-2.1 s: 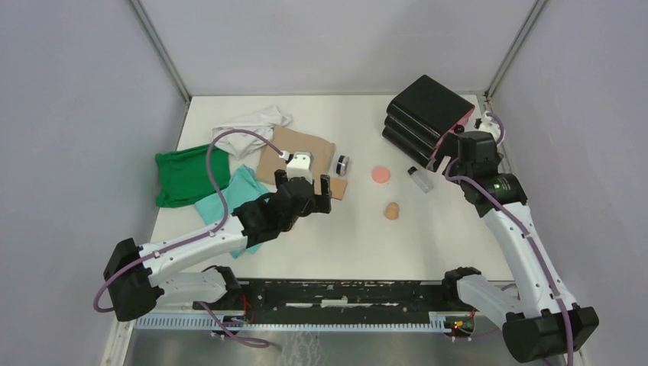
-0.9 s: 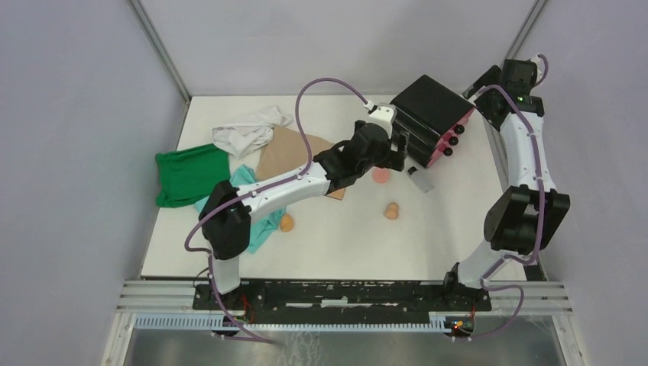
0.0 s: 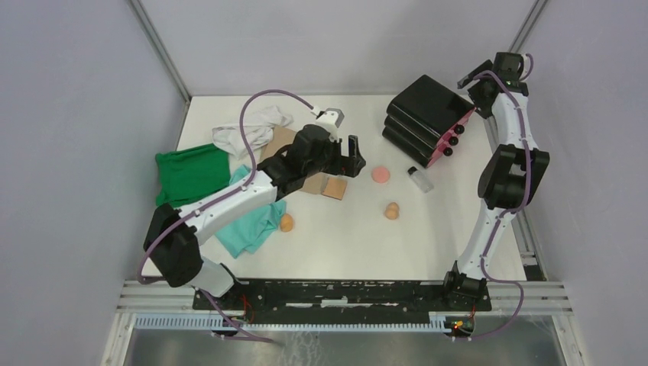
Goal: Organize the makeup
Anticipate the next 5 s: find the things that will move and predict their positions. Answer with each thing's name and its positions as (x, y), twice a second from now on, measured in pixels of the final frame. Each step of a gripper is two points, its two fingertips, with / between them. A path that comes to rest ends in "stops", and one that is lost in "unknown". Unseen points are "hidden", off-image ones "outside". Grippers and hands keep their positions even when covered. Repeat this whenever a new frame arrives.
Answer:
black and pink drawer organizer: (428, 121) (419, 129) (414, 134) (414, 134) (414, 134) (414, 134) (414, 132) (415, 133) stops
clear bottle with black cap: (420, 179) (415, 186) (408, 201) (412, 193) stops
robot's left gripper: (339, 157)/(365, 162) (324, 176)/(350, 181) (322, 178)/(348, 182) (363, 142)/(386, 137) (377, 134)/(397, 127) (385, 124)/(404, 117) (357, 148)/(379, 145) (341, 173)/(364, 172) (330, 175)/(353, 174) (327, 180)/(350, 179) (317, 178)/(341, 177)
robot's right gripper: (462, 88)/(477, 109) (453, 106)/(465, 128) (459, 103)/(481, 122) (428, 146)/(456, 153) (434, 154)/(461, 159) (428, 160)/(454, 162) (425, 153)/(444, 151) (428, 151)/(436, 151) (434, 173)/(443, 173) (436, 174)/(458, 177) (428, 177)/(452, 182)

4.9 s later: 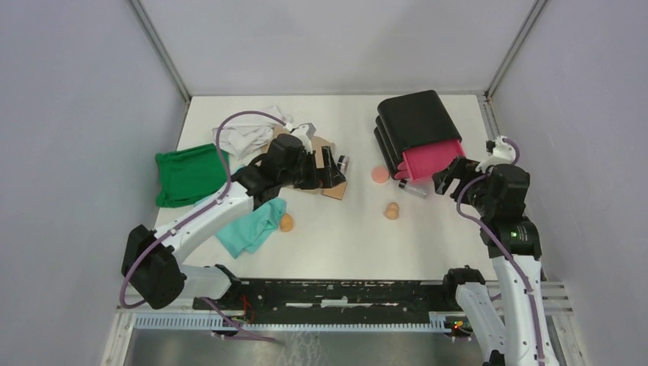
tan gourd-shaped makeup sponge: (392, 211) (392, 211) (392, 211) hidden hidden hidden (383, 193) (411, 159) (428, 158) (427, 161) (421, 167)
robot's left gripper: (320, 179)/(344, 178) (302, 178)/(329, 176) (301, 186)/(327, 183) (299, 192)/(326, 189) (300, 195)/(325, 193) (300, 196)/(325, 193) (297, 195)/(323, 192) (287, 198)/(314, 195) (277, 207)/(305, 204) (276, 211)/(302, 209) (277, 219)/(296, 217)
robot's right gripper: (433, 174)/(458, 180) (406, 208)/(431, 214) (383, 213)/(411, 219) (378, 207)/(401, 213) (386, 210)/(401, 215) (387, 212)/(391, 213) (377, 198)/(380, 198) (415, 164)/(419, 165) (425, 163)/(429, 164) (417, 159)/(437, 166) (427, 153)/(447, 159)

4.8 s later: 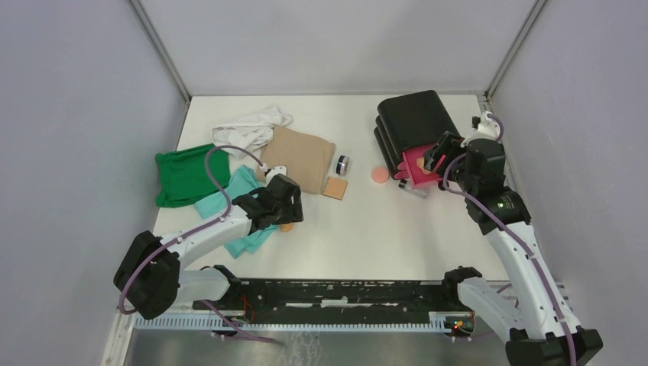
tan gourd-shaped makeup sponge: (422, 165) (418, 172) hidden hidden hidden hidden hidden hidden (419, 177) stops
orange teardrop makeup sponge: (287, 222) (287, 222) (338, 185) (357, 183) (362, 185) (362, 187) (361, 188) (395, 172) (426, 160) (440, 172) (450, 178)
robot's left gripper: (278, 216)/(300, 213) (283, 221)/(290, 220) (335, 186)/(340, 186) (359, 181)/(361, 183) (361, 183)/(362, 185) (360, 185)/(362, 186) (359, 185)/(362, 187) (345, 185)/(358, 194) (330, 196)/(345, 205) stops
robot's right gripper: (426, 152)/(446, 158) (426, 158)/(446, 163) (401, 165)/(419, 170) (382, 159)/(389, 169) (361, 167)/(366, 176) (358, 175)/(361, 179) (360, 179)/(360, 179) (386, 165)/(386, 165) (431, 151)/(431, 151) (443, 148)/(465, 159) (454, 203)/(470, 216)

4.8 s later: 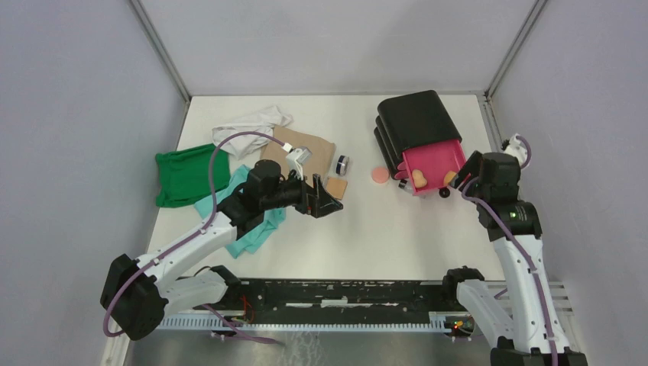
tan gourd-shaped makeup sponge: (419, 179) (419, 179) (418, 174) (413, 158) hidden hidden hidden hidden hidden hidden hidden
robot's right gripper: (457, 176)/(478, 189) (443, 209)/(451, 215) (437, 189)/(447, 192) (430, 163)/(440, 165) (424, 149)/(435, 151) (429, 151)/(447, 154) (423, 176)/(439, 176) (417, 166)/(433, 165) (417, 157)/(430, 157) stops

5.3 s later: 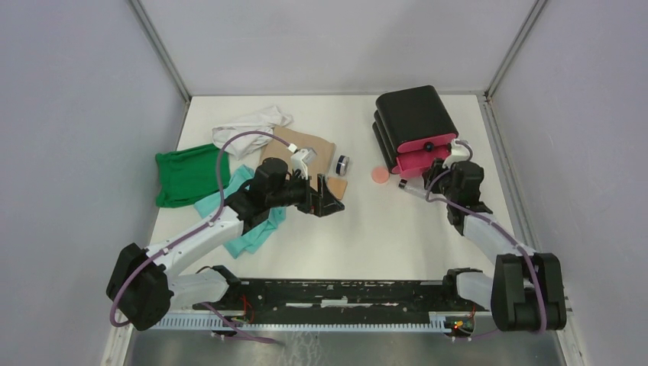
small round jar with dark lid: (342, 165) (342, 165) hidden (342, 165) (364, 171) (400, 166) (416, 164) (417, 165) (424, 166) (435, 167) (435, 167)
robot's left gripper: (326, 200)/(343, 206) (325, 196)/(344, 201) (332, 165)/(358, 169) (334, 163)/(345, 166) (349, 167)/(356, 170) (400, 161)/(407, 163) (412, 163)/(419, 162) (411, 168)/(418, 167) (411, 168)/(424, 165) (411, 170)/(426, 167) (385, 172)/(402, 173)
robot's right gripper: (424, 173)/(433, 173) (424, 179)/(445, 181) (435, 176)/(463, 182) (444, 169)/(474, 177) (447, 171)/(477, 180) (472, 172)/(500, 191) (476, 175)/(504, 194) (473, 175)/(502, 194) (472, 177)/(501, 196) (470, 177)/(499, 195) (444, 185)/(472, 199)

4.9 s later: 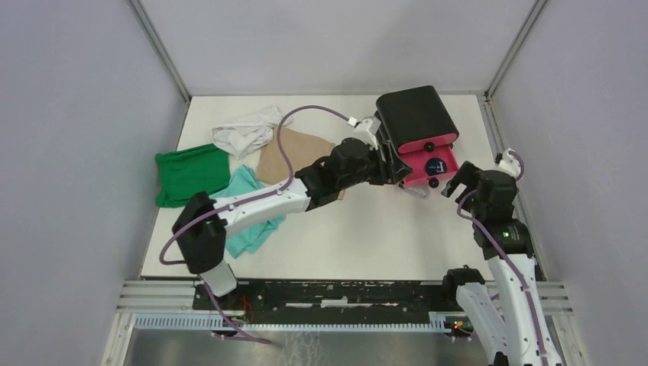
square tan powder compact: (335, 188) hidden (335, 188) (335, 188) (338, 188) (349, 194) (361, 206) stops
robot's left gripper: (396, 169)/(412, 169) (353, 195)/(370, 197) (334, 181)/(359, 186) (321, 185)/(346, 191) (327, 187)/(350, 193) (335, 190)/(354, 195) (349, 201)/(372, 213) (303, 160)/(329, 162) (284, 182)/(309, 178) stops
robot's right gripper: (450, 182)/(478, 197) (429, 198)/(455, 212) (430, 197)/(456, 210) (428, 197)/(454, 210) (428, 197)/(453, 210) (426, 197)/(452, 209) (419, 193)/(445, 202) (379, 203)/(401, 195) (358, 211)/(379, 199) (356, 215)/(376, 201) (355, 216)/(374, 201)

